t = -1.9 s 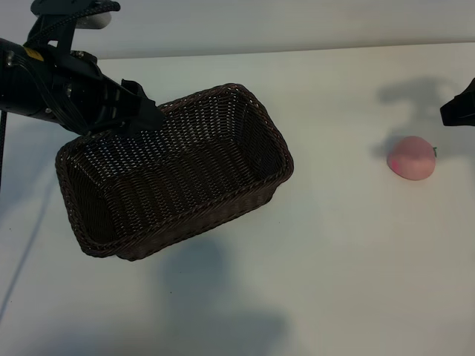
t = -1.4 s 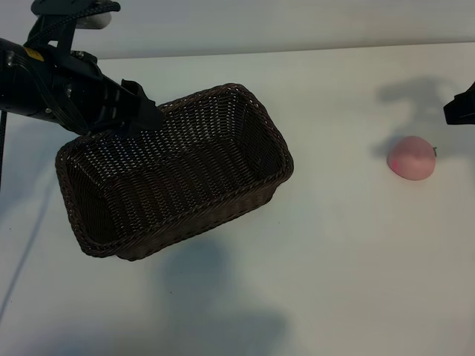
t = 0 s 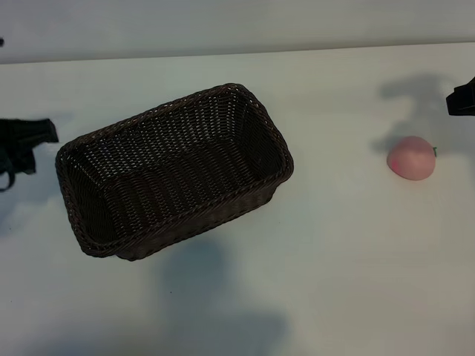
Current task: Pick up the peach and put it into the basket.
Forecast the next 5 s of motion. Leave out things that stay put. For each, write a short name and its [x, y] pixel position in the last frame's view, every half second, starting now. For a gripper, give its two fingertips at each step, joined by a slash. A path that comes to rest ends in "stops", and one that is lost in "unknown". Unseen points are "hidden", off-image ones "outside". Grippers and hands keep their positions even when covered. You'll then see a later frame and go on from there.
dark brown wicker basket: [174, 171] [174, 171] [174, 171] [175, 172] [182, 177] [187, 183] [183, 176] [209, 145] [227, 123] [247, 119] [262, 127]
robot's left gripper: outside/[26, 162] [31, 198]/[73, 185] [59, 208]/[98, 195] [74, 216]/[111, 203] [89, 225]/[116, 213] [92, 214]/[116, 203] [82, 170]/[103, 156] [112, 129]/[128, 113] [136, 109]/[151, 94] [176, 126]/[191, 112] [180, 130]/[194, 116]

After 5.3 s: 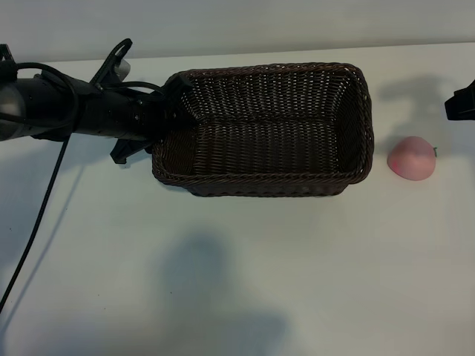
dark brown wicker basket: [264, 130] [266, 135] [267, 140] stops
robot's left gripper: [183, 136]/[197, 121] [184, 138]/[200, 121] [181, 143]/[208, 120] [155, 138]/[188, 123] [84, 97]/[126, 94] outside outside outside outside outside outside
robot's right gripper: [451, 110]/[465, 107] [451, 110]/[465, 107] [451, 111]/[465, 108] [450, 111]/[465, 109] [450, 113]/[464, 111] [450, 114]/[464, 111] [450, 114]/[464, 111] [450, 114]/[464, 111] [450, 114]/[464, 111] [452, 109]/[467, 106] [456, 123]/outside

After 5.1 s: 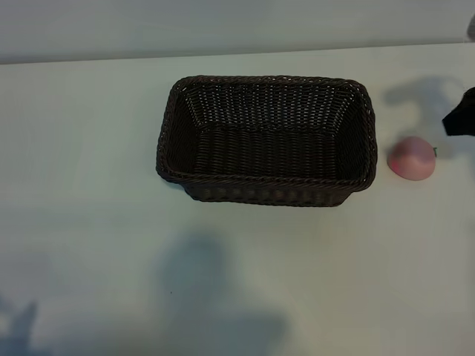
pink peach: [412, 158] [412, 158] [413, 155] [419, 139] [429, 109] [414, 90] [332, 108] [304, 122] [293, 134] [291, 148] [289, 162]
robot's right gripper: [451, 126]/outside [435, 137]/[466, 130] [395, 158]/[423, 149] [408, 151]/[413, 150] [426, 114]/[428, 113] [433, 76]/[436, 75] [329, 103]/[331, 102] [297, 131]/[299, 130] [283, 129]/[299, 119] [279, 106]/[308, 90] [398, 53]/[432, 43]

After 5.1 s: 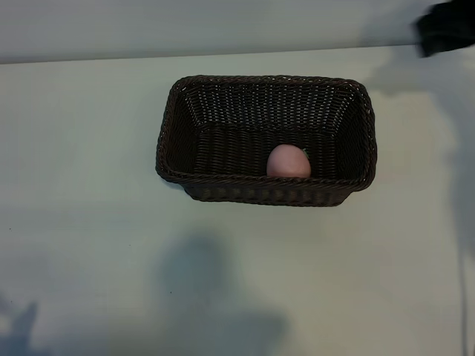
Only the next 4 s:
robot's right gripper: [429, 50]/[465, 42] outside outside outside outside outside outside stops

